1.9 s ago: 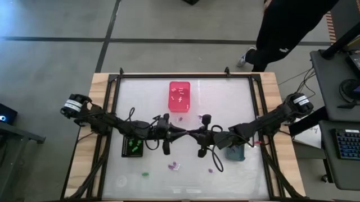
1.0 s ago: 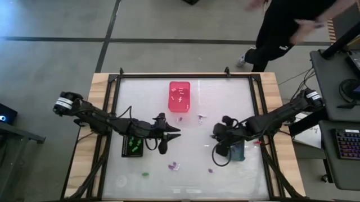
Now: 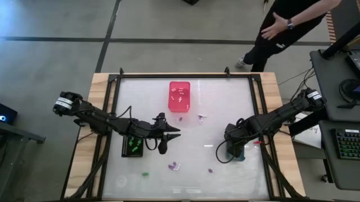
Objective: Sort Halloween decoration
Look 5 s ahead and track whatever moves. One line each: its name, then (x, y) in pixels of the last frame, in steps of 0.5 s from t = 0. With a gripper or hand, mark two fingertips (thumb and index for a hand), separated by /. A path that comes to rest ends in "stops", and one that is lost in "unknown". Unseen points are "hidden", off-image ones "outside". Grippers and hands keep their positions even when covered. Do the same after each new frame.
hand on the left: outside (260, 13)/(256, 16) outside outside outside outside (190, 3)/(184, 3) (190, 4)/(184, 2) outside outside (253, 1)/(250, 1)
hand on the right: (274, 13)/(262, 31) (277, 24)/(274, 36) (265, 27)/(264, 37) (230, 45)/(226, 54) (210, 61)/(206, 68) (206, 67)/(205, 73) (204, 71)/(204, 75) outside (211, 57)/(207, 61) (225, 26)/(223, 32) outside
robot's left gripper: (180, 131)/(181, 134) (180, 131)/(181, 134) (180, 131)/(180, 134) (174, 128)/(175, 131) (173, 128)/(174, 131) (171, 128)/(172, 131) (169, 126)/(170, 130) stops
robot's right gripper: (236, 144)/(236, 144) (234, 143)/(235, 141) (233, 143)/(234, 141) (225, 136)/(226, 134) (221, 123)/(222, 122) (209, 118)/(210, 116) (206, 118)/(206, 116) (204, 115)/(204, 113) (205, 116)/(205, 114) (205, 109)/(206, 107) (206, 116)/(206, 113)

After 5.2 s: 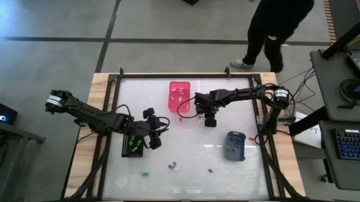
hand on the left: (253, 1)/(250, 1) (266, 5)/(263, 6) (280, 9)/(275, 12) outside outside outside outside outside outside outside outside
robot's left gripper: (167, 125)/(168, 129) (168, 125)/(169, 129) (168, 126)/(169, 129) (164, 128)/(164, 132) (162, 130)/(163, 133) (162, 130)/(163, 134) (162, 130)/(163, 134) (161, 132)/(162, 136) (163, 140)/(163, 143) (154, 155)/(154, 159) (145, 173)/(145, 177)
robot's right gripper: (206, 116)/(206, 114) (207, 115)/(207, 114) (204, 112)/(204, 112) (184, 97)/(184, 97) (177, 94)/(177, 94) (176, 95)/(177, 91) (179, 102)/(180, 98) (190, 129)/(190, 126) (214, 152)/(214, 148) (220, 160)/(220, 157) (223, 152)/(222, 149)

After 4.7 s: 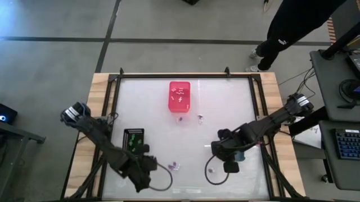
robot's left gripper: (152, 164)/(152, 168) (143, 175)/(143, 179) (143, 174)/(144, 178) (144, 172)/(145, 175) (144, 171)/(145, 175) (144, 173)/(144, 174) (145, 176)/(145, 176) (137, 152)/(137, 152) (132, 136)/(132, 136) (132, 133)/(133, 136) (148, 127)/(150, 131)
robot's right gripper: (221, 158)/(220, 155) (222, 152)/(222, 149) (221, 152)/(221, 149) (221, 153)/(221, 149) (220, 153)/(220, 150) (220, 153)/(219, 150) (219, 153)/(219, 150) (218, 154)/(217, 151) (216, 153)/(215, 150) (212, 151)/(211, 147) (200, 137)/(200, 134)

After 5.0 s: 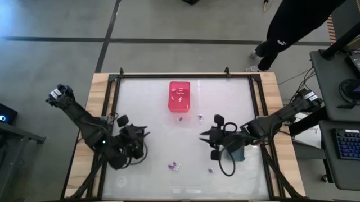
robot's left gripper: (148, 127)/(150, 131) (158, 143)/(159, 148) (156, 131)/(157, 135) (153, 123)/(154, 127) stops
robot's right gripper: (200, 137)/(200, 134) (198, 121)/(199, 119) (200, 110)/(201, 108) (197, 115)/(198, 114) (200, 116)/(202, 114) (201, 116)/(203, 115) (201, 116)/(202, 115) stops

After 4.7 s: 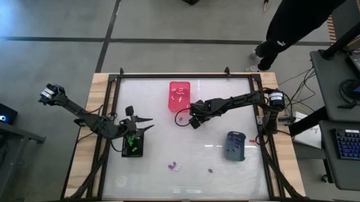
robot's right gripper: (200, 117)/(201, 117) (201, 117)/(201, 117) (199, 116)/(199, 116) (201, 140)/(202, 140) (207, 149)/(207, 149) (223, 151)/(223, 151) (242, 145)/(242, 145) (238, 141)/(238, 141) (236, 140)/(238, 138) (204, 125)/(205, 122) (198, 124)/(199, 121)

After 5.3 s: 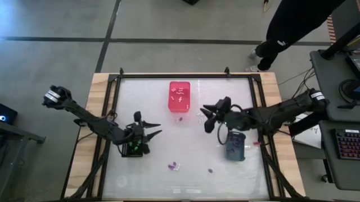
robot's right gripper: (201, 110)/(203, 107) (198, 115)/(200, 113) (200, 120)/(201, 119) (202, 121)/(204, 120) (202, 120)/(203, 119) (201, 119)/(202, 118) (201, 119)/(202, 119) (201, 118)/(201, 118) (194, 106)/(194, 106) (184, 98)/(184, 98) (181, 101)/(181, 99)

